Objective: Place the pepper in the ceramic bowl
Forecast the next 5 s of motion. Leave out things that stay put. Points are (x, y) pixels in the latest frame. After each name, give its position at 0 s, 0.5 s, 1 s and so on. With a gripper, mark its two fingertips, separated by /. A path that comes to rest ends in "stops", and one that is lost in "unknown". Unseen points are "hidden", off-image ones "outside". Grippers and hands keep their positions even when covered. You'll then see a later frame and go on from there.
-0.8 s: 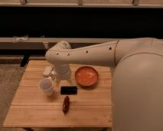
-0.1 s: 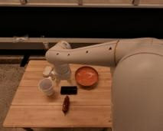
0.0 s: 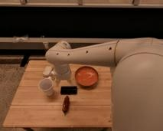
dark red pepper: (66, 105) (66, 105) (66, 105) (66, 105) (66, 105) (66, 105) (66, 105) (68, 100) (70, 93) (73, 85) (81, 77)
robot's right gripper: (58, 86)/(73, 84) (58, 86)/(73, 84) (58, 86)/(73, 84) (58, 86)/(74, 84) (58, 94)/(73, 93) (61, 100)/(75, 99) (61, 103)/(75, 102) (63, 104)/(70, 104) (67, 98)/(68, 98) (72, 84)/(73, 84) (80, 75)/(83, 75)

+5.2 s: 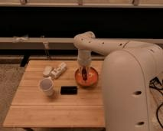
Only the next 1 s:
dark red pepper: (85, 74) (87, 76) (89, 78)
robot's right gripper: (81, 73)/(87, 73) (79, 75)/(94, 74) (79, 75)/(95, 74)

